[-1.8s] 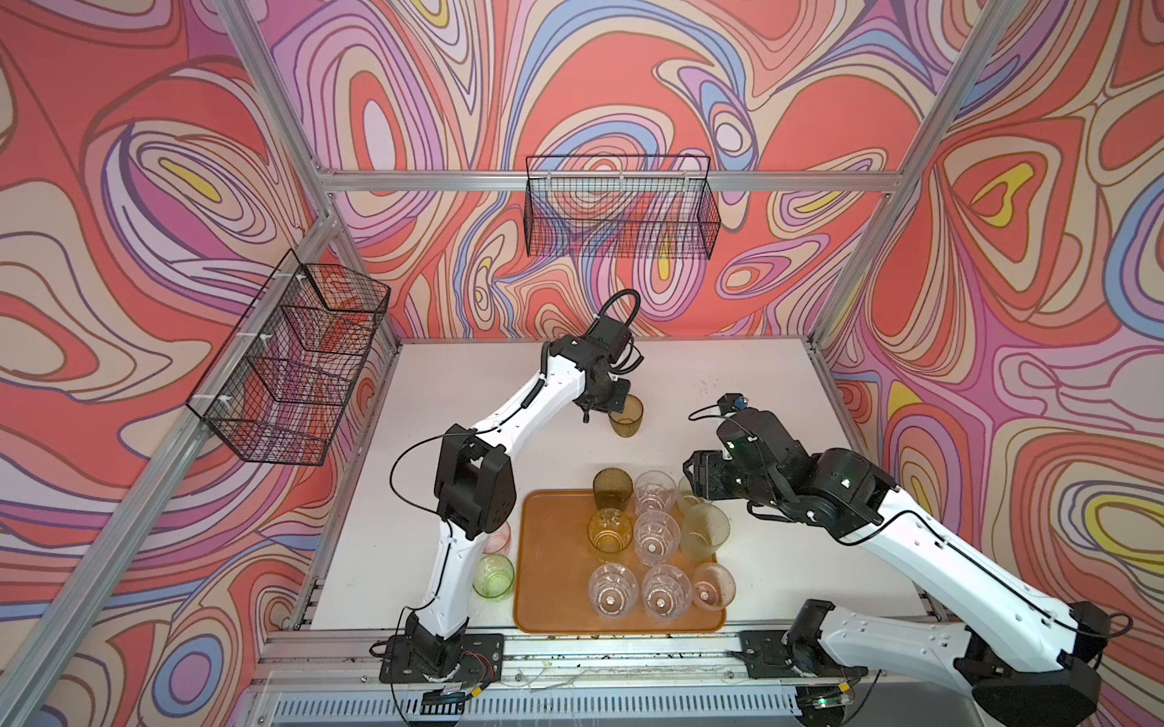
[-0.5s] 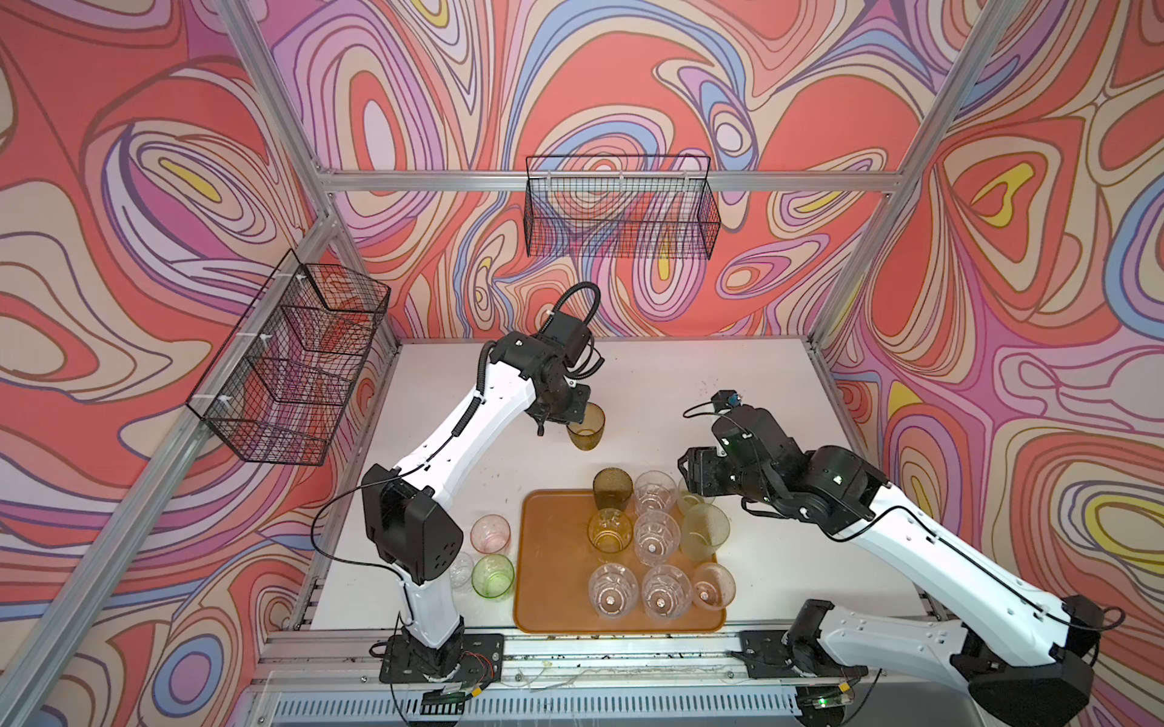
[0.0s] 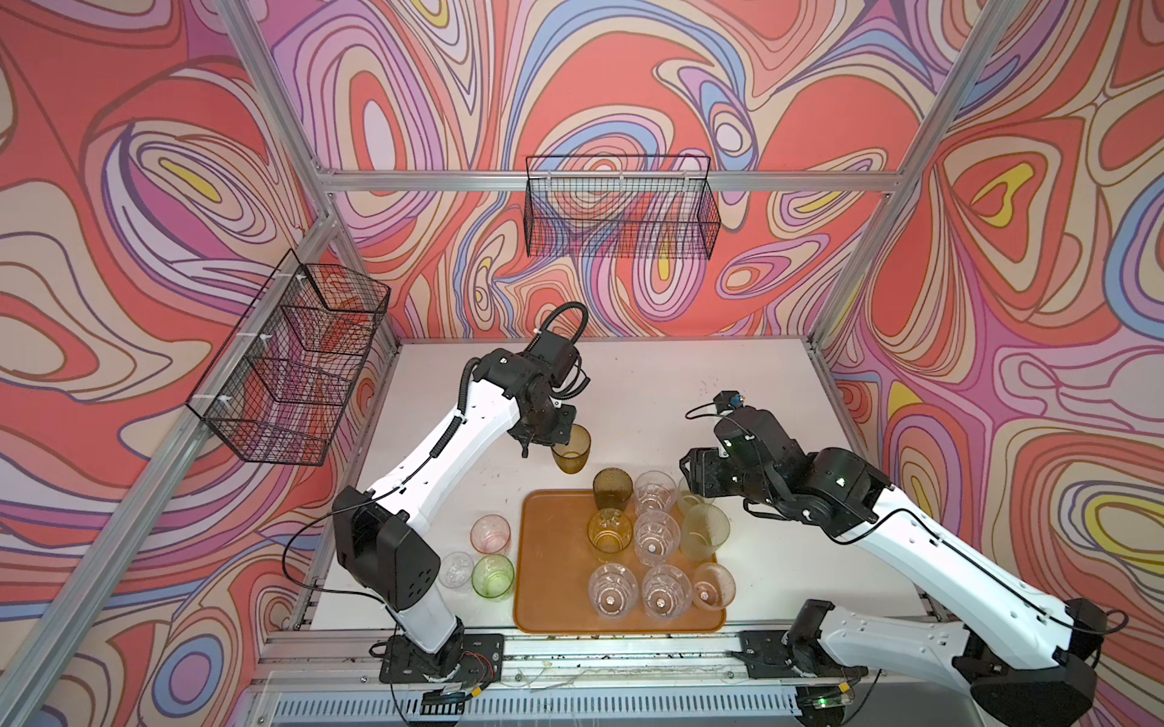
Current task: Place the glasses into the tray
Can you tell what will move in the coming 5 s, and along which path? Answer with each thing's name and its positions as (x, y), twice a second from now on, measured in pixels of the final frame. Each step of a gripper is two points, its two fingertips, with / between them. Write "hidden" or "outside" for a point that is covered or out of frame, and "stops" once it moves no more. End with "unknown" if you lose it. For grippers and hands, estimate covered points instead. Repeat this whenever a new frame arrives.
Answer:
amber glass: (571, 449) (566, 471) (563, 487) stops
robot's left gripper: (553, 439)/(555, 439) (544, 468)/(546, 468) (544, 481)/(546, 481) (548, 483)/(550, 483) (553, 485)/(556, 485) (552, 488)/(554, 488) (554, 487)/(557, 487) (547, 488)/(559, 489) (539, 479)/(555, 481) (507, 494)/(524, 494) (472, 521)/(490, 518)

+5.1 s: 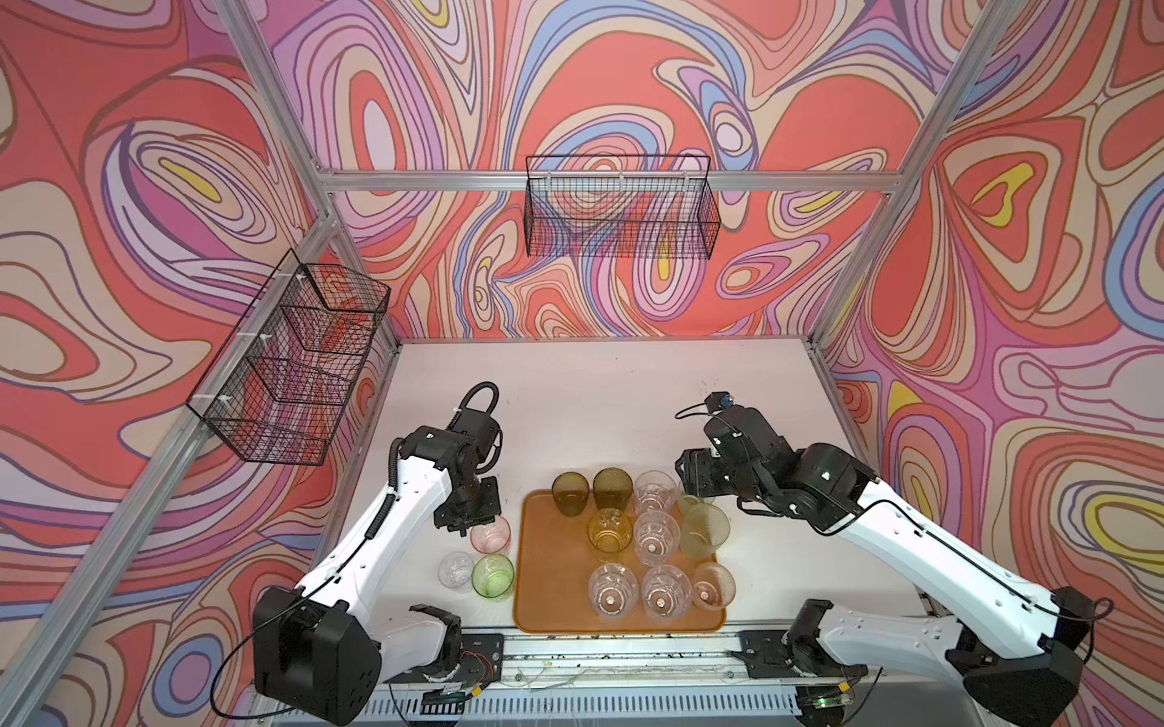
pink glass: (489, 534) (489, 534) (489, 534) (490, 533) (492, 532) (493, 531) (495, 527) (495, 512) (496, 497) (506, 498) (518, 503)
robot's left gripper: (469, 526)/(486, 522) (463, 540)/(478, 535) (465, 539)/(478, 535) (468, 542)/(478, 539) (471, 540)/(476, 538) (473, 539)/(475, 538) (475, 534)/(476, 533) (474, 517)/(475, 517) (476, 503)/(478, 503) (483, 501)/(484, 501) (499, 507)/(501, 506)

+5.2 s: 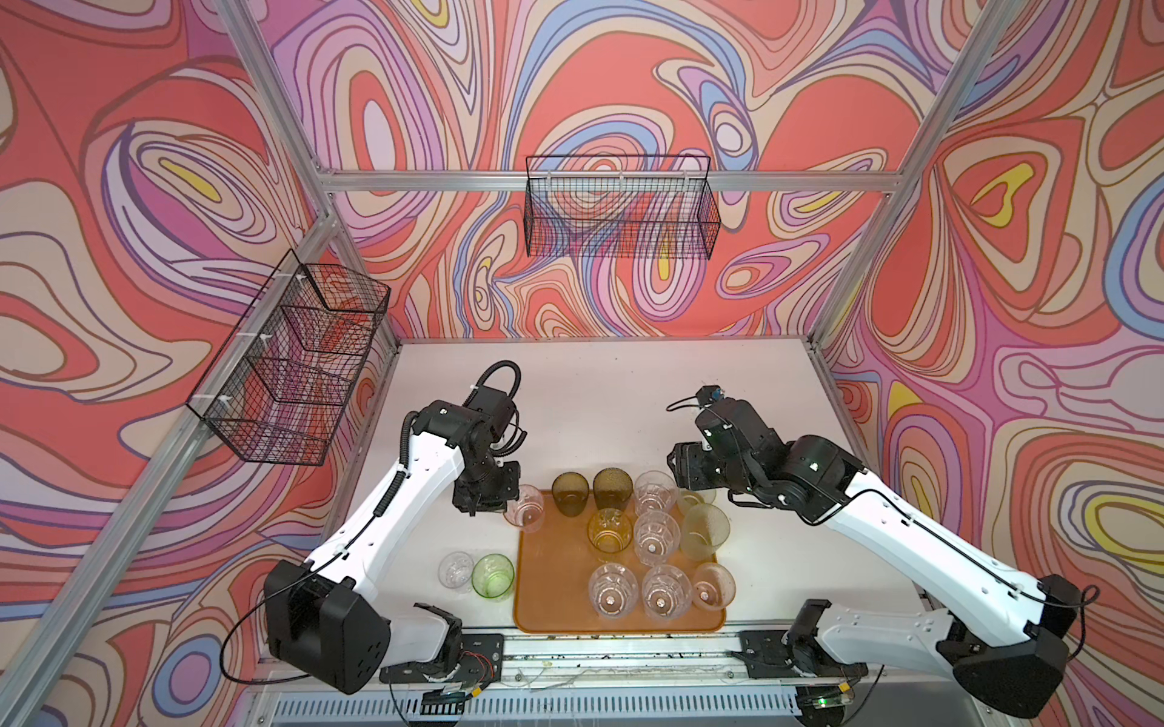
pink glass: (524, 507) (538, 518) (551, 525) (556, 528) (560, 532) stops
robot's left gripper: (504, 510)/(506, 510) (517, 523)/(519, 522) (532, 528)/(533, 528) (540, 533)/(541, 533) (544, 537)/(545, 537) (547, 539)/(549, 539) (547, 540)/(550, 540) (540, 535)/(555, 535) (528, 524)/(544, 524) (505, 542)/(522, 542) (492, 558)/(509, 556)

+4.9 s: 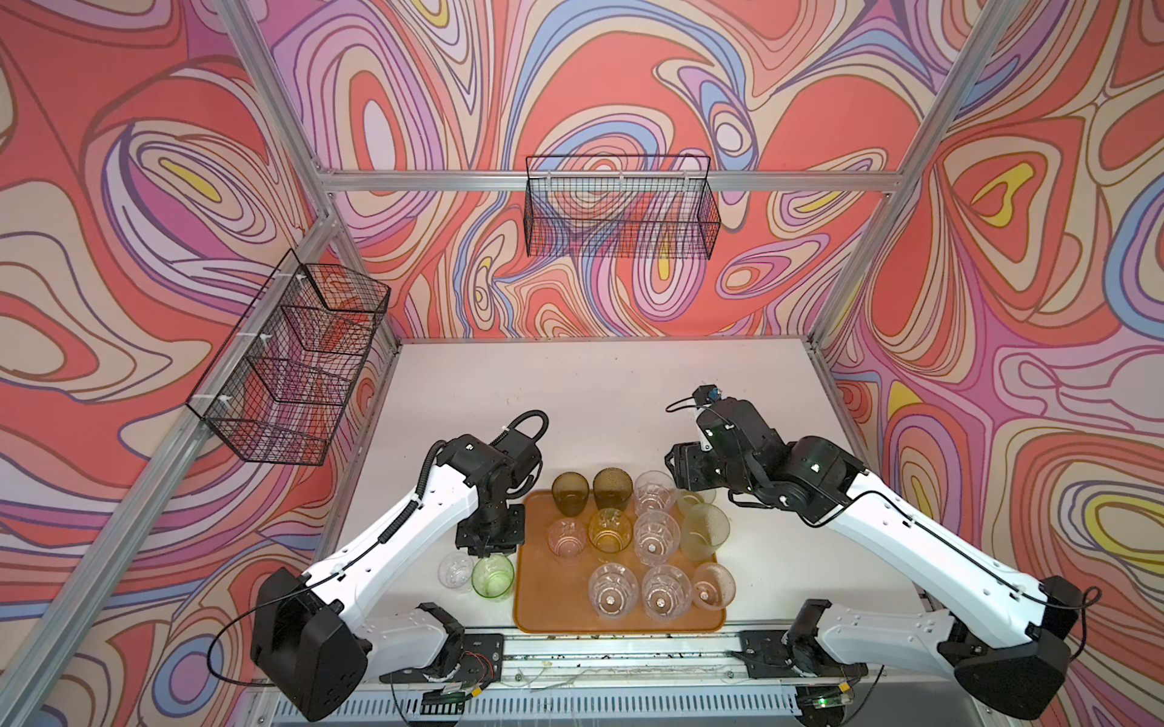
green glass: (493, 576) (493, 576) (493, 576) (493, 577) (493, 579) (497, 579) (503, 578) (509, 576) (533, 574) (544, 578) (554, 582)
robot's left gripper: (490, 555)/(508, 554) (496, 571)/(511, 569) (502, 579)/(515, 578) (508, 582)/(520, 581) (511, 583)/(517, 583) (512, 582)/(515, 582) (517, 569)/(519, 569) (528, 578)/(530, 578) (552, 581)/(553, 582) (555, 588)/(557, 588) (562, 597)/(564, 598)
robot's right gripper: (666, 460)/(698, 456) (666, 461)/(697, 456) (666, 461)/(697, 456) (666, 461)/(697, 457) (666, 461)/(697, 457) (666, 461)/(697, 457) (666, 461)/(697, 457) (663, 463)/(694, 459) (661, 469)/(692, 467) (674, 472)/(704, 473) (683, 480)/(714, 482)

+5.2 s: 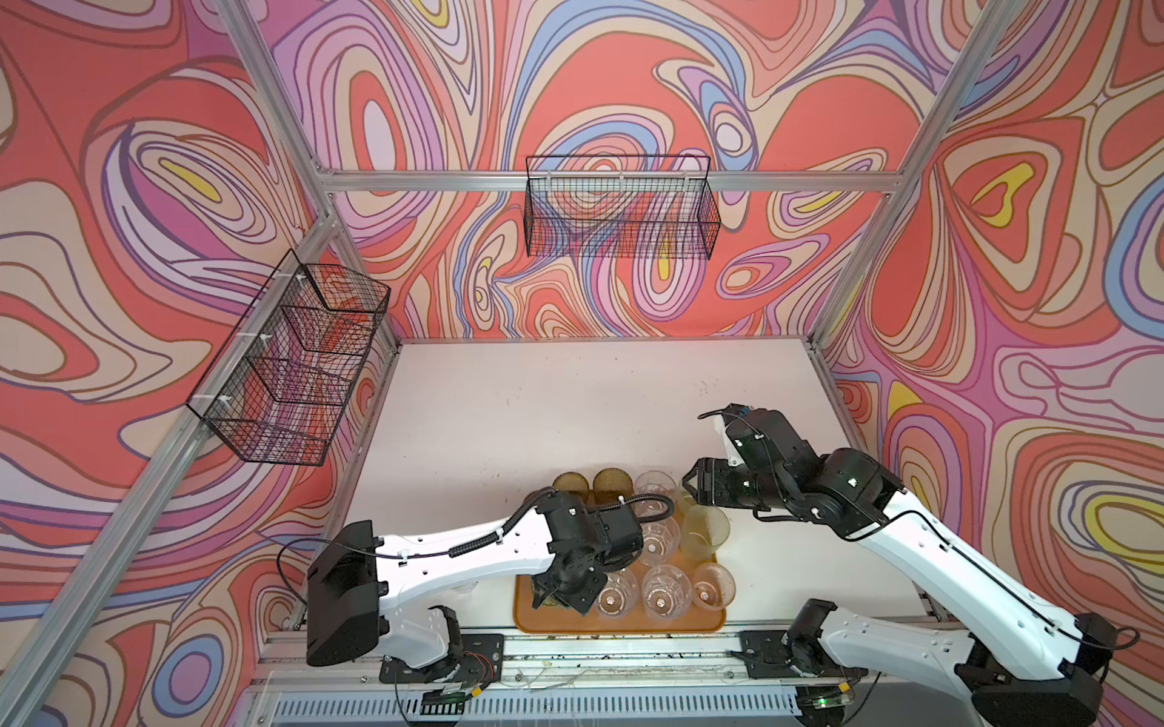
robot's left gripper: (569, 597)/(570, 598) (578, 604)/(579, 605) (578, 603)/(584, 608) (583, 597)/(590, 603) (570, 583)/(578, 588) (539, 539)/(553, 541) (496, 524)/(511, 522) (474, 533)/(489, 530) (444, 552)/(459, 544) (438, 574)/(453, 563) (436, 583)/(451, 570)

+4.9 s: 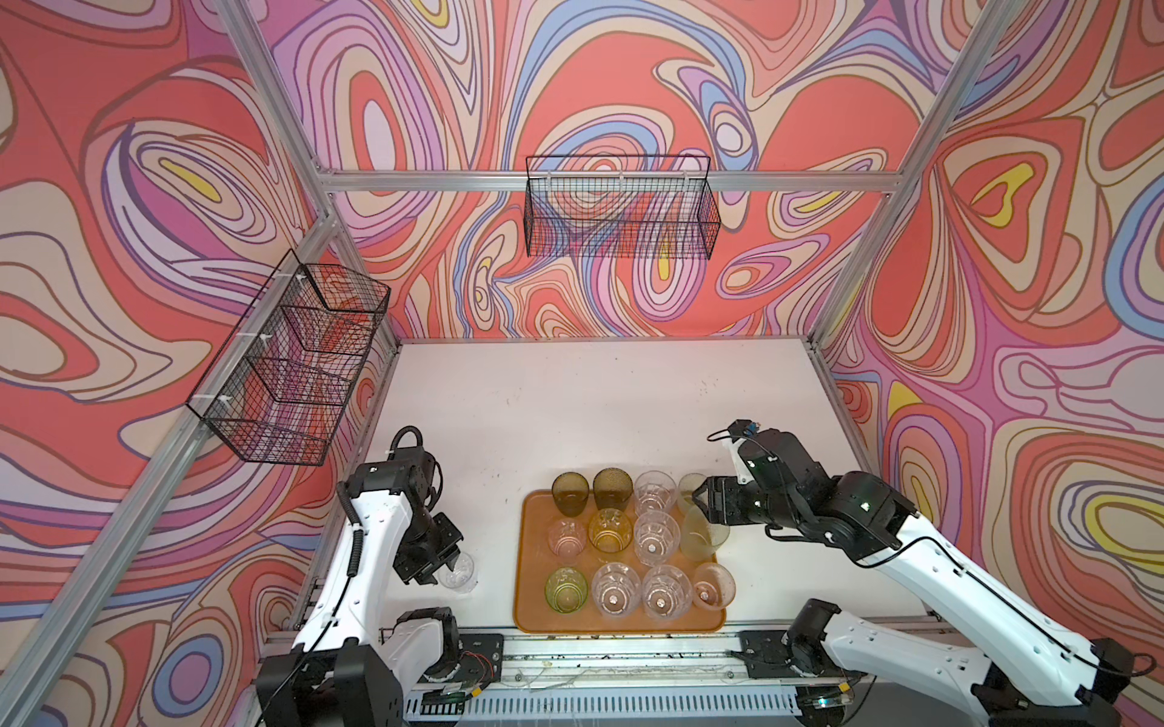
small clear glass: (457, 571) (457, 571) (458, 572) (459, 571) (463, 563) (465, 551) (463, 533) (469, 518) (492, 514) (514, 511) (531, 512)
robot's left gripper: (436, 582)/(451, 570) (440, 588)/(454, 574) (443, 589)/(456, 576) (449, 589)/(460, 577) (453, 581)/(459, 575) (455, 569)/(457, 567) (450, 547)/(453, 545) (457, 529)/(460, 527) (480, 515)/(482, 514) (501, 513)/(504, 513) (517, 514)/(520, 513)
robot's right gripper: (694, 497)/(725, 495) (696, 490)/(728, 489) (693, 481)/(725, 481) (694, 477)/(725, 478) (694, 477)/(725, 477) (697, 475)/(727, 476) (708, 477)/(739, 477) (713, 482)/(744, 482) stops

